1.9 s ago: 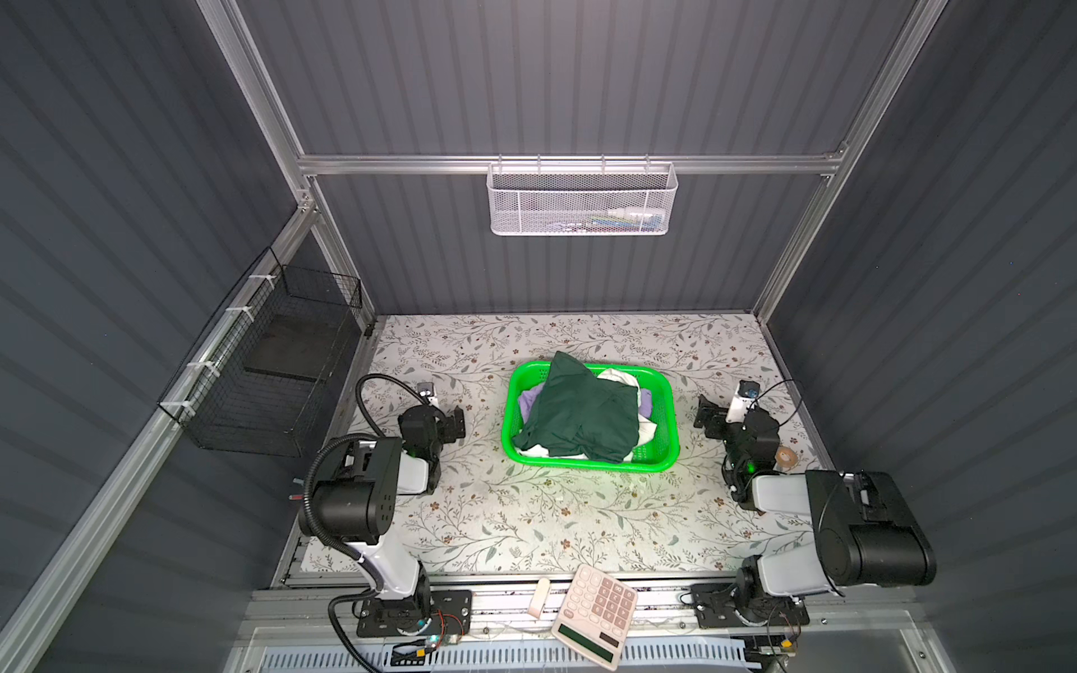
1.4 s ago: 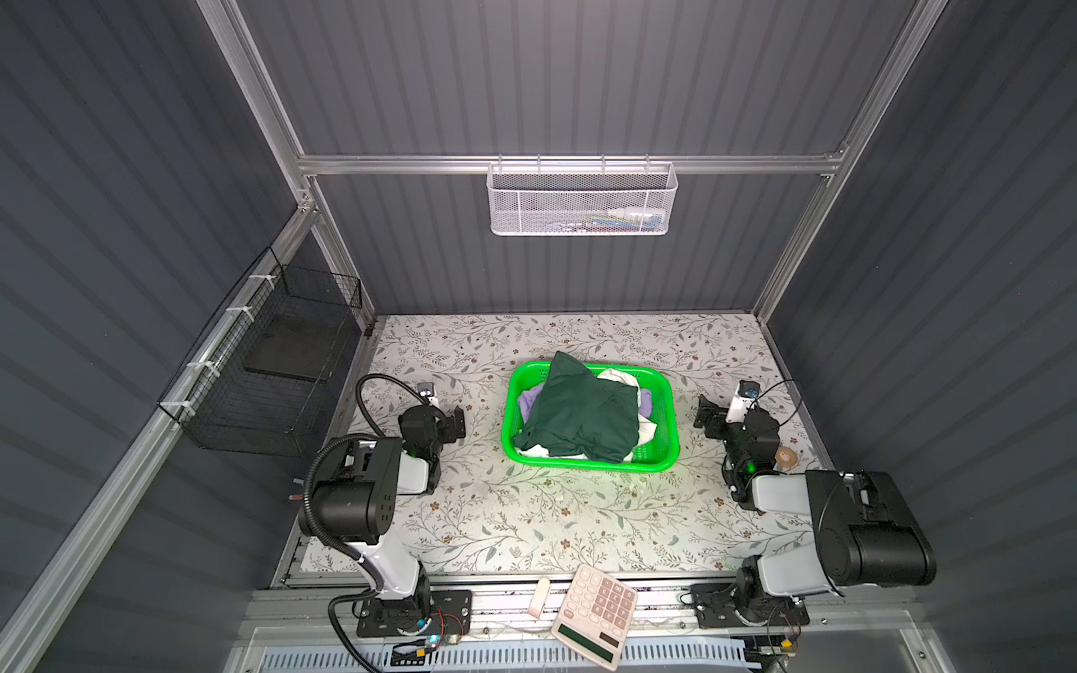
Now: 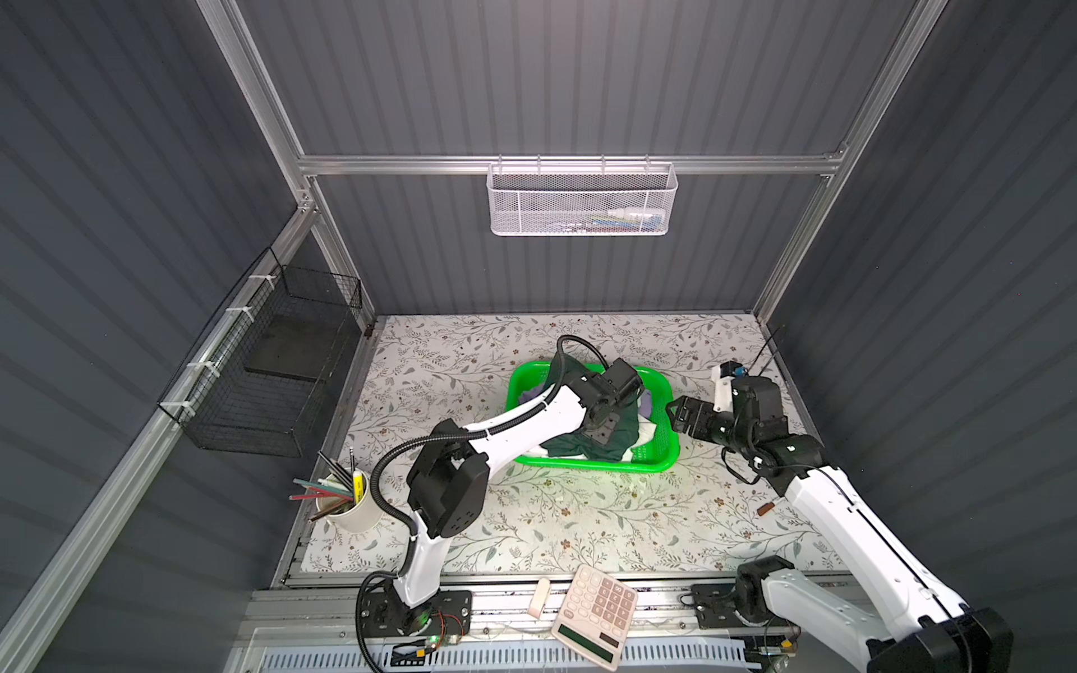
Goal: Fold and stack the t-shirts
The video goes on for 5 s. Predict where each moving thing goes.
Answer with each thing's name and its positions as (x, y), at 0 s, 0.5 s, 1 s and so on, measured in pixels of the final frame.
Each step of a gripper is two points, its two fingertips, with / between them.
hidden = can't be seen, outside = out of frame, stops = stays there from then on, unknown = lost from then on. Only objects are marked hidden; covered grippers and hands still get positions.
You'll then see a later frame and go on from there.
dark green t-shirt: (581, 414) (581, 407) (518, 306) (426, 382) (414, 416) (420, 421) (424, 422) (439, 426) (461, 414) (509, 396) (563, 402)
green plastic basket: (591, 417) (591, 417) (591, 417) (591, 417) (591, 417) (604, 408) (626, 394) (690, 374) (715, 357) (720, 354) (725, 352)
white t-shirt: (589, 419) (589, 419) (589, 419) (589, 419) (589, 419) (603, 410) (626, 395) (695, 368) (715, 353) stops
purple t-shirt: (577, 402) (577, 402) (577, 402) (577, 402) (577, 402) (593, 392) (619, 375) (682, 353) (707, 345) stops
robot's left gripper: (578, 417)/(598, 429) (584, 396)/(585, 396) (473, 272)/(474, 272) (413, 348)/(414, 348) (397, 387)/(397, 387) (385, 397)/(386, 397) (400, 394)/(401, 394) (418, 391)/(418, 390) (439, 376)/(439, 376) (486, 365)/(487, 365) (538, 343)/(539, 343)
robot's right gripper: (667, 407)/(705, 417) (656, 405)/(692, 414) (603, 387)/(640, 383) (523, 397)/(554, 390) (500, 416)/(523, 411) (500, 416)/(512, 414) (543, 404)/(551, 403) (612, 382)/(620, 382) (634, 350)/(641, 349) (642, 341)/(649, 339) (640, 327)/(657, 324)

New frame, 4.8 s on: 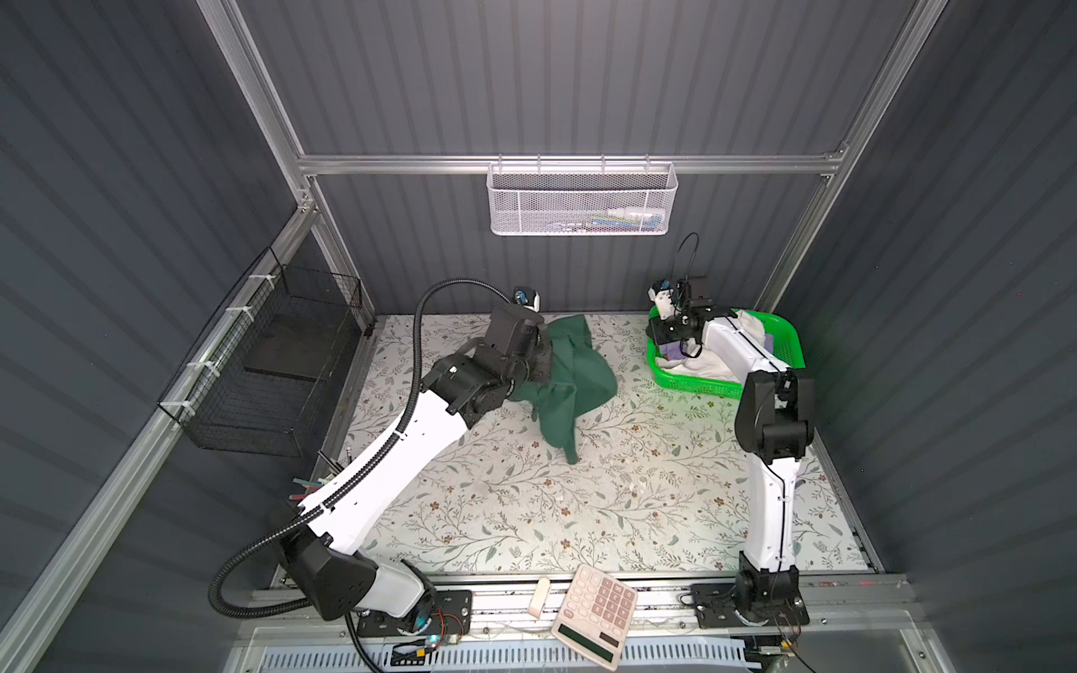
dark green t-shirt: (565, 377) (560, 439) (553, 434) (542, 426) (542, 426) (542, 426) (542, 426) (542, 426) (572, 389) (559, 360) (559, 400)
robot's left gripper: (536, 346)/(537, 346) (504, 382)/(535, 387) (567, 409)/(587, 418) (617, 435)/(629, 443) (613, 442)/(619, 446) (607, 442)/(621, 449) (611, 445)/(616, 448) (612, 442)/(612, 442) (618, 307)/(618, 307) (510, 301)/(510, 301) (457, 435)/(457, 435)
robot's right gripper: (644, 332)/(652, 330) (640, 320)/(667, 319) (644, 434)/(675, 441) (679, 438)/(708, 456) (672, 437)/(700, 455) (669, 436)/(697, 454) (668, 436)/(696, 453) (667, 433)/(694, 451) (667, 422)/(695, 439) (669, 409)/(697, 425) (639, 439)/(664, 447)

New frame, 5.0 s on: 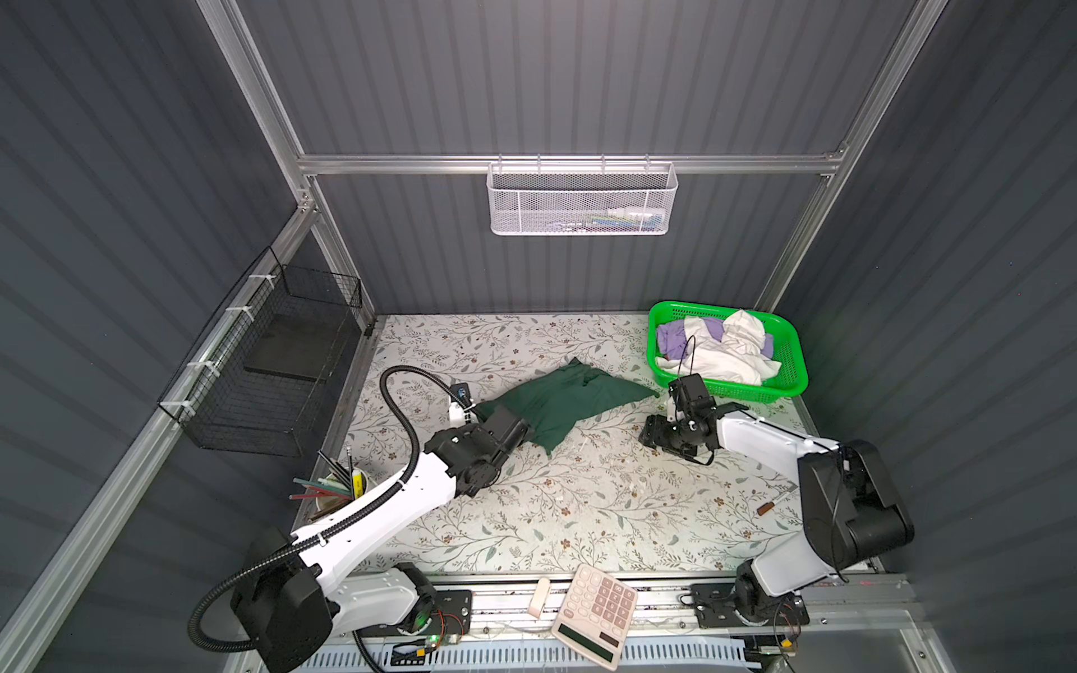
dark green t-shirt: (559, 400) (552, 400) (547, 402) (547, 402) (549, 388) (563, 358) (549, 395) (518, 328) (515, 299) (524, 401) (529, 402)
robot's left gripper: (457, 435)/(457, 435) (448, 436)/(448, 436) (440, 436)/(440, 436) (440, 436)/(440, 436) (427, 364)/(427, 364) (364, 227)/(364, 227) (439, 246)/(439, 246) (431, 202)/(431, 202) (393, 292)/(393, 292) (441, 500)/(441, 500) (441, 494)/(441, 494)
robot's right gripper: (639, 439)/(664, 447) (647, 395)/(668, 405) (642, 390)/(657, 398) (645, 390)/(646, 390) (657, 318)/(657, 318) (707, 200)/(708, 200) (645, 238)/(646, 238) (603, 194)/(604, 194) (660, 263)/(661, 263) (653, 446)/(654, 447) (681, 461)/(682, 461)

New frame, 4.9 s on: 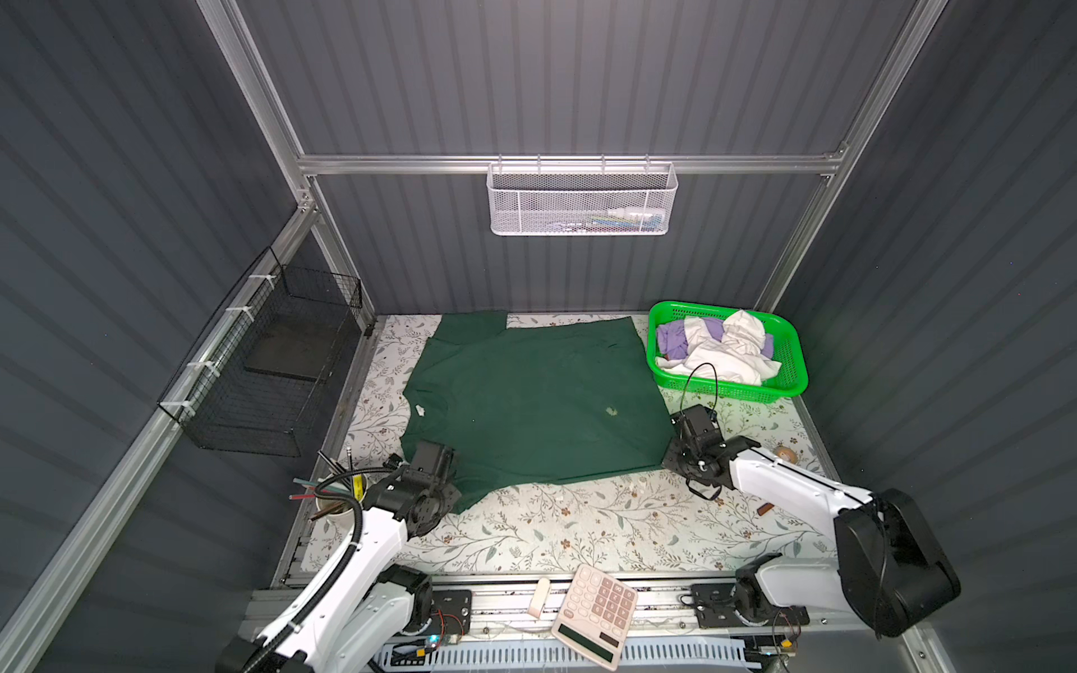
robot's left gripper: (440, 502)/(440, 502) (459, 444)/(459, 444) (454, 444)/(473, 435) (479, 476)/(493, 473) (479, 470)/(486, 468) (471, 463)/(471, 463) (429, 486)/(429, 486) (418, 535)/(425, 530) (479, 516)/(488, 513) (509, 529)/(517, 529) (501, 527)/(509, 527)
robot's right gripper: (676, 460)/(678, 461) (676, 437)/(678, 438) (670, 442)/(672, 443) (664, 443)/(666, 444) (662, 443)/(664, 444) (662, 445)/(663, 446) (665, 443)/(667, 443) (679, 452)/(684, 454) (648, 429)/(665, 433) (637, 437)/(656, 442) (638, 438)/(657, 443)

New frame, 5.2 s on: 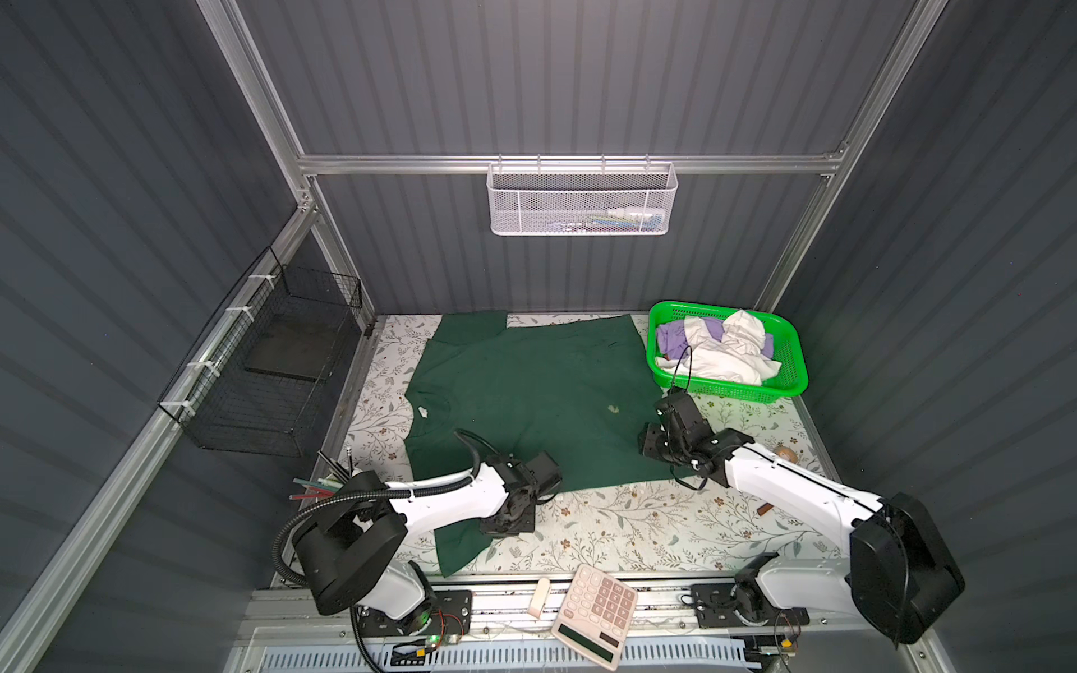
dark green t-shirt: (523, 419) (527, 422) (532, 427) (532, 431) (536, 444) (540, 453) stops
robot's left gripper: (509, 528)/(509, 528) (545, 502)/(557, 505) (468, 413)/(483, 411) (458, 444)/(473, 439) (446, 483)/(463, 475) (442, 429)/(463, 420) (449, 341)/(469, 336) (447, 336)/(464, 331) (458, 334)/(458, 333) (442, 334)/(442, 334) (422, 351)/(422, 351)
robot's right gripper: (638, 438)/(657, 443) (641, 426)/(658, 431) (620, 436)/(635, 439) (617, 446)/(630, 450) (626, 487)/(641, 492) (629, 419)/(647, 423) (608, 360)/(630, 361) (608, 362)/(630, 363) (608, 367)/(628, 369) (610, 357)/(629, 359) (611, 353)/(629, 355)

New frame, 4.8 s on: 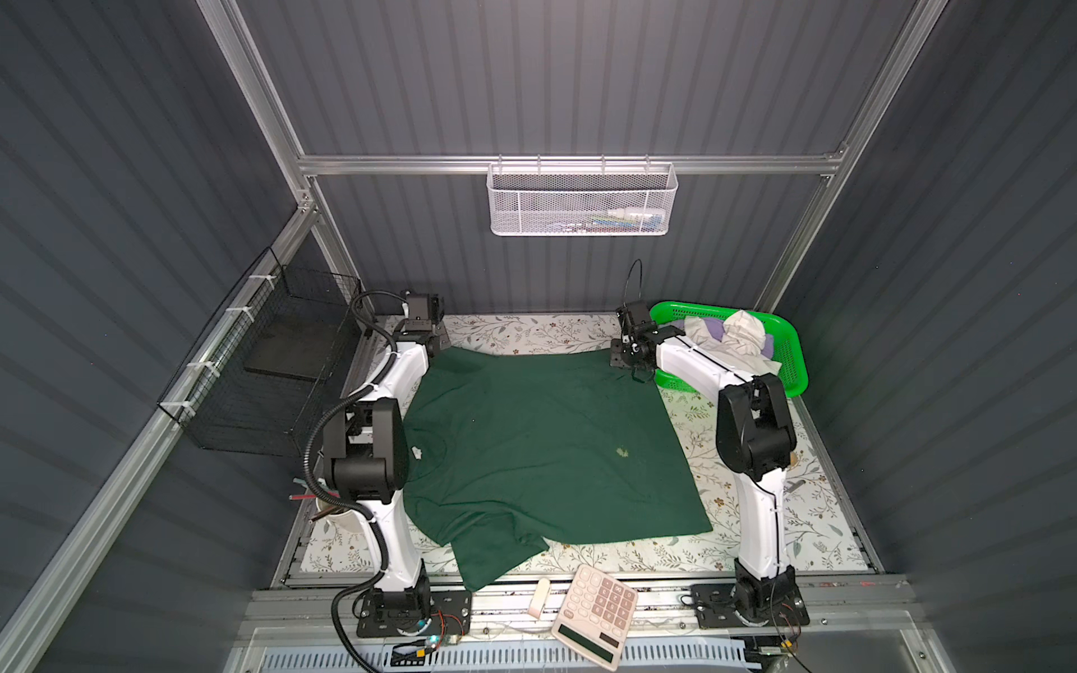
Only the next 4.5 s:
robot's left gripper: (423, 337)/(423, 337) (424, 357)/(424, 357) (420, 366)/(420, 366) (412, 388)/(412, 388) (406, 408)/(406, 408) (402, 417)/(402, 417) (401, 425)/(401, 425) stops
robot's right gripper: (612, 357)/(630, 359) (623, 348)/(641, 352) (624, 344)/(641, 348) (618, 344)/(637, 348) (608, 352)/(627, 357) (603, 351)/(619, 357) (609, 356)/(614, 358) (628, 383)/(629, 383) (634, 396)/(646, 399) (627, 381)/(640, 385)

